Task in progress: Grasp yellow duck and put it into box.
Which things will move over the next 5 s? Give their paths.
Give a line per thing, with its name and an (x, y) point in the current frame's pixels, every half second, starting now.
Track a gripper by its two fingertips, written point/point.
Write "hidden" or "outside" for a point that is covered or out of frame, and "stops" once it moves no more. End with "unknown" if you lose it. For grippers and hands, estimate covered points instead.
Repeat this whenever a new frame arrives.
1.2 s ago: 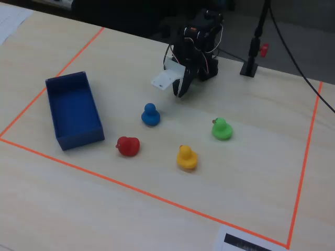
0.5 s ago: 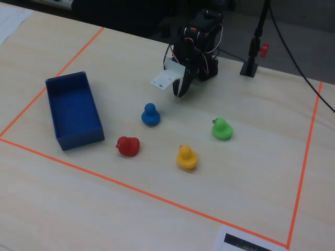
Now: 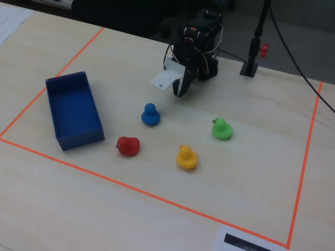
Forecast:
yellow rubber duck: (187, 157) (187, 157) (187, 157) (187, 157) (187, 157) (187, 157) (187, 157) (181, 153) (175, 148) (102, 87) (88, 91)
gripper: (177, 97)/(178, 97) (177, 97)/(178, 97) (177, 97)/(177, 97) (173, 83)/(185, 88) (179, 102)/(196, 110) (179, 127)/(195, 138) (182, 142)/(197, 154) (183, 151)/(198, 164) (176, 154)/(177, 156) (98, 83)/(99, 84) (87, 89)/(87, 90)

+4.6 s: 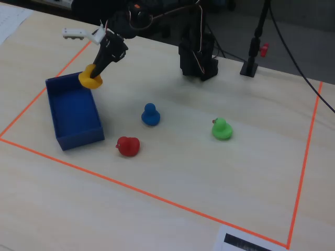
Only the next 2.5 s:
yellow rubber duck: (91, 77) (87, 95) (79, 117) (77, 124) (76, 128) (76, 128)
gripper: (91, 78)/(91, 79) (86, 93)/(86, 94) (75, 104)/(76, 108) (91, 92)/(91, 93) (171, 77)/(171, 77) (178, 93)/(178, 93)

